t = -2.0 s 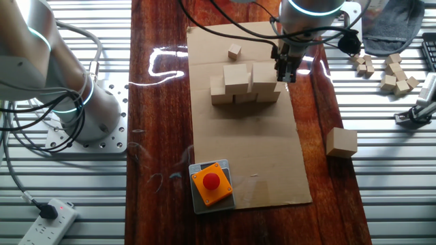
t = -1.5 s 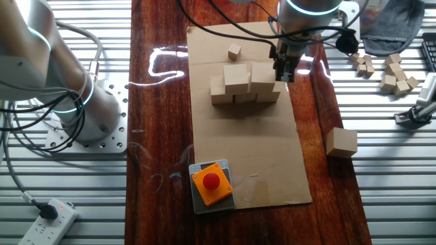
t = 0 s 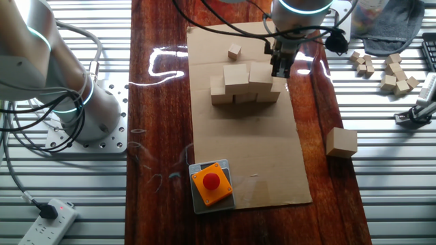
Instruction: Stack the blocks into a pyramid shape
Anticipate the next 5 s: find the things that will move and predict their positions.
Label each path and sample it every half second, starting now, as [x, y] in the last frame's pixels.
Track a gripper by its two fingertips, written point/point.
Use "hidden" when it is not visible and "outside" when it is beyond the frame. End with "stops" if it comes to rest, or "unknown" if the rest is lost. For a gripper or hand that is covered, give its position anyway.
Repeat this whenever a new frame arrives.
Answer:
gripper: [278, 71]/[278, 71] [277, 70]/[277, 70] [276, 68]/[276, 68] [275, 67]/[275, 67] [275, 67]/[275, 67] [275, 66]/[275, 66] [277, 67]/[277, 67] [287, 62]/[287, 62] [282, 55]/[282, 55] [273, 51]/[273, 51] [267, 54]/[267, 54]

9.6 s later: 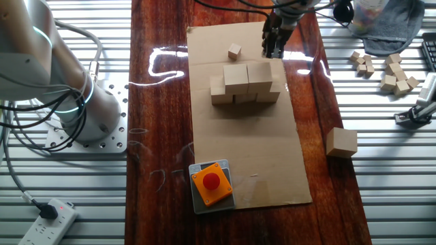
gripper: [265, 55]/[265, 55] [266, 55]/[266, 55] [265, 55]/[265, 55] [261, 55]/[261, 55] [260, 57]/[260, 57] [260, 56]/[260, 56] [260, 57]/[260, 57] [260, 57]/[260, 57] [259, 55]/[259, 55] [252, 57]/[252, 57] [249, 59]/[249, 59]

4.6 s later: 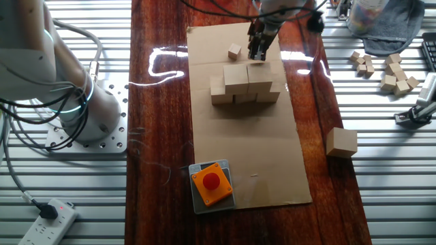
gripper: [251, 59]/[251, 59] [249, 59]/[249, 59] [250, 57]/[250, 57] [250, 57]/[250, 57] [250, 58]/[250, 58] [250, 58]/[250, 58] [249, 62]/[249, 62] [246, 66]/[246, 66] [246, 68]/[246, 68] [245, 71]/[245, 71] [243, 73]/[243, 73]

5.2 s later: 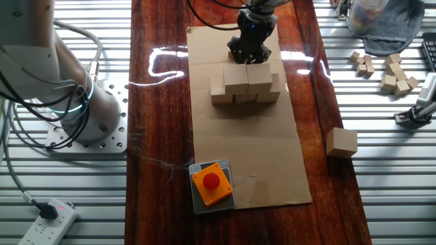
gripper: [243, 74]/[243, 74] [242, 76]/[242, 76] [240, 77]/[240, 77] [240, 77]/[240, 77] [240, 78]/[240, 78] [240, 79]/[240, 79] [241, 77]/[241, 77] [246, 69]/[246, 69] [248, 63]/[248, 63] [248, 60]/[248, 60] [245, 59]/[245, 59]

